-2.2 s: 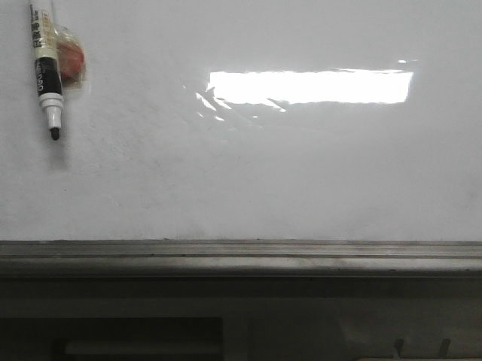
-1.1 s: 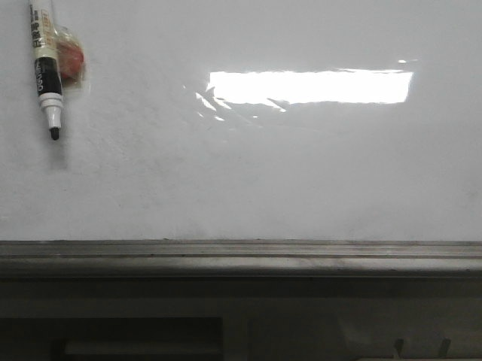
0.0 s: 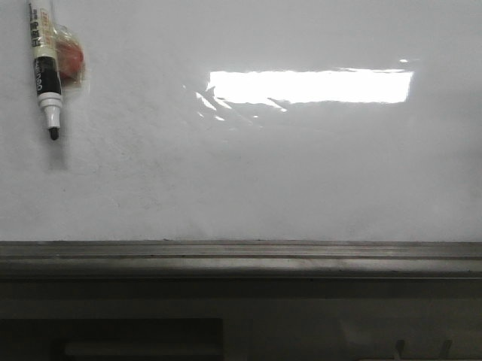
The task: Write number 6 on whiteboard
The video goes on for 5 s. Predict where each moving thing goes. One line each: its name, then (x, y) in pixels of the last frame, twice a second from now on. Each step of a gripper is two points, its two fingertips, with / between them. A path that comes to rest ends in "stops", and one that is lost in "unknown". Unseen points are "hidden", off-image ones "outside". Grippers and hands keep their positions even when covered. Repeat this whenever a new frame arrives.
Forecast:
black whiteboard marker with taped red magnet: (51, 59) (51, 59) (85, 63) (128, 69) (171, 74) (180, 76) (187, 73) (207, 65) (234, 59) (270, 55) (308, 55)
left gripper: outside (75, 59)/(32, 89) (99, 73)/(62, 96) (129, 92)/(100, 104) (160, 111)/(137, 113) (166, 116)/(146, 115) (148, 76)/(119, 73) (120, 17)/(79, 11) outside outside outside
right gripper: outside outside outside outside (252, 0)/(271, 17) (207, 18)/(237, 52) (194, 40)/(226, 57) (219, 32)/(248, 48) (248, 27)/(275, 41) (285, 26)/(311, 38) (322, 28)/(347, 39)

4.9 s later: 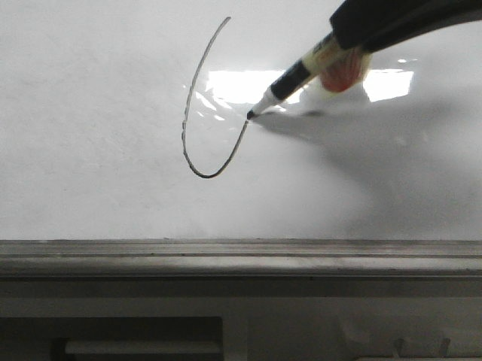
black whiteboard marker with taped red magnet: (324, 60) (241, 34) (168, 10) (218, 27) (215, 29) (194, 30) (124, 23) hidden (43, 55) (46, 54) (45, 51)
left gripper: outside outside outside (211, 11)/(186, 41) (220, 44)/(192, 52) (202, 43)/(174, 49) (145, 18)/(120, 26) outside (57, 70)/(38, 80) (61, 69)/(41, 79) (77, 47)/(16, 72)
right gripper: (337, 34)/(363, 45) (276, 11)/(301, 21) outside outside outside outside outside outside outside outside outside

